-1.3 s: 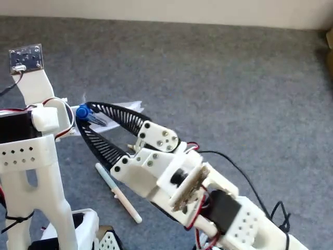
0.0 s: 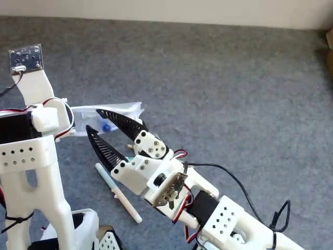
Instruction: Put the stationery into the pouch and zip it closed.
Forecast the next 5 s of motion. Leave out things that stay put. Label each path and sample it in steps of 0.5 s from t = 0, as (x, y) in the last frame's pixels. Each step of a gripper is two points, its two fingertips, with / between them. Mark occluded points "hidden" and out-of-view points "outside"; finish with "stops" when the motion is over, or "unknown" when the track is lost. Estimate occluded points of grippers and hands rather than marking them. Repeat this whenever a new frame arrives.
translucent white zipper pouch: (104, 120) (89, 119) (75, 118) (60, 118) (61, 117) (61, 117) (61, 116) (61, 115) (60, 115) (61, 115) (68, 113)
blue pen: (97, 126) (83, 123) (70, 120) (56, 118) (56, 117) (57, 117) (57, 117) (56, 116) (57, 116) (58, 115) (66, 113)
cream pen with gold tip: (156, 159) (156, 159) (156, 159) (156, 159) (156, 159) (156, 159) (156, 159) (156, 159) (163, 161) hidden hidden
left gripper: (68, 118)/(70, 116) (55, 121)/(57, 119) (42, 124)/(44, 122) (29, 128)/(31, 125) (30, 127)/(32, 125) (30, 127)/(32, 125) (30, 127)/(32, 124) (30, 127)/(32, 124) (30, 127)/(32, 124) (30, 127)/(32, 124) (38, 123)/(40, 121)
right gripper: (87, 126)/(96, 110) (101, 125)/(110, 111) (116, 125)/(124, 112) (130, 125)/(138, 114) (135, 139)/(145, 128) (140, 153)/(152, 142) (144, 158)/(154, 146) (147, 160)/(156, 148) (150, 159)/(156, 150) (151, 152)/(156, 146) (153, 139)/(159, 133)

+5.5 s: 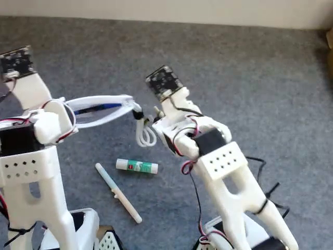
translucent white zipper pouch: (98, 112) (103, 112) (105, 112) (105, 112) (105, 112) (105, 112) (105, 111) (105, 111) (105, 111) (101, 113) (80, 112)
blue pen: (96, 108) (99, 108) (101, 108) (101, 108) (101, 108) (101, 108) (101, 108) (101, 108) (101, 108) (97, 109) (77, 112)
cream pen with gold tip: (173, 128) (160, 123) (139, 116) (124, 105) (123, 100) (127, 102) (118, 93) (117, 102) (115, 109) (109, 111) (86, 112)
left gripper: (67, 117)/(69, 114) (71, 116)/(73, 114) (72, 116)/(74, 114) (72, 116)/(74, 114) (72, 116)/(74, 114) (72, 116)/(74, 114) (72, 116)/(74, 114) (73, 116)/(75, 114) (73, 116)/(75, 114) (69, 117)/(71, 114) (50, 121)/(52, 118)
right gripper: (158, 121)/(165, 116) (144, 113)/(155, 107) (124, 109)/(137, 101) (112, 100)/(126, 90) (113, 96)/(129, 86) (119, 98)/(134, 89) (111, 84)/(124, 78) (118, 91)/(131, 86) (122, 96)/(137, 89) (125, 100)/(142, 91) (130, 109)/(147, 99)

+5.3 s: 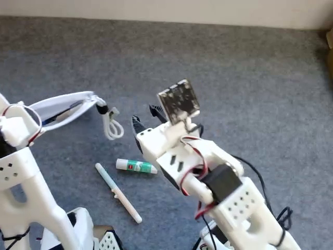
translucent white zipper pouch: (62, 111) (44, 113) (36, 115) (32, 116) (31, 116) (31, 117) (47, 114) (76, 110) (99, 108) (109, 109) (109, 109)
blue pen: (59, 115) (42, 119) (34, 122) (31, 123) (30, 123) (29, 124) (46, 119) (74, 111) (97, 107) (105, 107) (105, 107)
cream pen with gold tip: (67, 113) (49, 117) (41, 119) (38, 120) (37, 121) (36, 121) (53, 118) (81, 112) (104, 109) (113, 110) (113, 110)
pastel blue and pink pen: (119, 193) (119, 193) (119, 193) (123, 195) (131, 198) (138, 200) (142, 196) (143, 187) (141, 176) (131, 157) (119, 131)
left gripper: (34, 125)/(36, 122) (18, 130)/(21, 127) (13, 133)/(15, 130) (10, 135)/(12, 132) (10, 135)/(12, 133) (9, 136)/(11, 133) (24, 130)/(26, 127) (48, 120)/(50, 117) (69, 113)/(71, 111) (77, 113)/(79, 110) (77, 113)/(79, 110)
right gripper: (134, 116)/(150, 105) (119, 152)/(134, 139) (112, 179)/(127, 167) (114, 187)/(127, 177) (118, 188)/(128, 180) (122, 189)/(129, 182) (122, 181)/(129, 175) (120, 167)/(128, 160) (118, 154)/(128, 145) (115, 138)/(126, 128) (111, 113)/(124, 104)

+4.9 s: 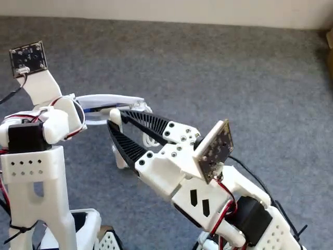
translucent white zipper pouch: (109, 109) (109, 109) (109, 109) (109, 108) (108, 106) (110, 107) (85, 105) (64, 106) (47, 108) (41, 109) (41, 109)
blue pen: (105, 107) (105, 107) (105, 107) (105, 107) (104, 107) (106, 107) (82, 106) hidden hidden hidden hidden
cream pen with gold tip: (113, 110) (113, 110) (113, 110) (113, 110) (113, 109) (114, 110) (88, 109) (70, 109) (56, 110) (50, 110) (50, 110)
pastel blue and pink pen: (118, 138) (124, 101) (137, 86) (132, 90) (121, 99) (119, 106) (84, 108) (63, 112) (47, 115) (41, 117) (41, 117)
left gripper: (77, 113)/(79, 110) (77, 113)/(79, 110) (77, 113)/(79, 110) (77, 113)/(79, 110) (77, 113)/(79, 110) (79, 113)/(81, 110) (55, 114)/(57, 112) (37, 119)/(39, 117) (23, 125)/(25, 123) (17, 128)/(19, 125) (18, 128)/(20, 126)
right gripper: (108, 121)/(121, 110) (124, 83)/(138, 77) (139, 71)/(155, 64) (134, 76)/(149, 70) (125, 88)/(138, 84) (127, 101)/(145, 92) (137, 110)/(155, 99) (135, 129)/(152, 117) (130, 151)/(145, 138) (128, 167)/(141, 153) (130, 172)/(140, 158)

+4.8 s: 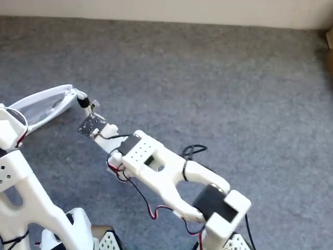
translucent white zipper pouch: (41, 109) (41, 109) (41, 109) (56, 108) (82, 107) (108, 105) (112, 106) (111, 108) (112, 108) (114, 110) (114, 110)
cream pen with gold tip: (50, 110) (50, 110) (50, 110) (65, 109) (90, 108) (114, 106) (117, 106) (116, 107) (117, 107) (119, 109) (119, 108)
pastel blue and pink pen: (41, 117) (41, 117) (41, 117) (54, 115) (77, 111) (99, 108) (102, 108) stops
green and white glue stick: hidden hidden (139, 174) (138, 165) (135, 149) (132, 132) (129, 126) (115, 104) (107, 95) (108, 100) (99, 107)
left gripper: (18, 128)/(20, 126) (18, 128)/(20, 126) (18, 128)/(20, 126) (32, 124)/(34, 122) (55, 118)/(57, 115) (78, 111)/(80, 109) (81, 111)/(83, 108) stops
right gripper: (129, 171)/(140, 156) (131, 173)/(139, 160) (129, 174)/(137, 163) (125, 163)/(135, 153) (120, 144)/(133, 135) (115, 125)/(131, 117) (115, 119)/(133, 113) (105, 95)/(127, 89) (96, 86)/(115, 82) (100, 93)/(117, 89) (111, 102)/(132, 87)

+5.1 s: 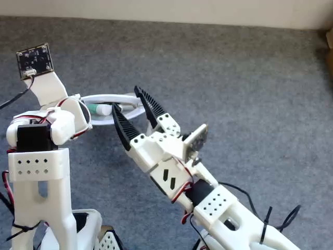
translucent white zipper pouch: (113, 109) (112, 109) (112, 109) (112, 110) (112, 110) (112, 110) (112, 110) (111, 110) (113, 111) (120, 110) (141, 115)
cream pen with gold tip: (119, 108) (118, 107) (118, 107) (118, 108) (118, 108) (118, 108) (118, 109) (118, 109) (119, 110) (125, 114) (142, 122)
pastel blue and pink pen: (102, 109) (101, 108) (101, 108) (101, 109) (101, 109) (101, 109) (101, 110) (101, 110) (103, 111) (111, 106) (136, 108)
green and white glue stick: (96, 109) (95, 109) (95, 109) (95, 109) (95, 109) (95, 109) (95, 110) (95, 110) (97, 111) (103, 103) (132, 104)
left gripper: (82, 113)/(84, 110) (81, 112)/(83, 109) (81, 112)/(83, 109) (81, 114)/(83, 111) (81, 114)/(83, 111) (81, 114)/(83, 111) (81, 114)/(83, 112) (81, 116)/(83, 113) (83, 115)/(85, 113) (96, 109)/(98, 108) (119, 114)/(122, 115)
right gripper: (114, 104)/(136, 86) (143, 90)/(167, 79) (141, 118)/(163, 106) (136, 126)/(157, 112) (143, 124)/(164, 113) (142, 118)/(163, 107) (141, 115)/(158, 105) (139, 116)/(150, 109) (141, 119)/(152, 113) (137, 144)/(147, 137) (133, 161)/(141, 153)

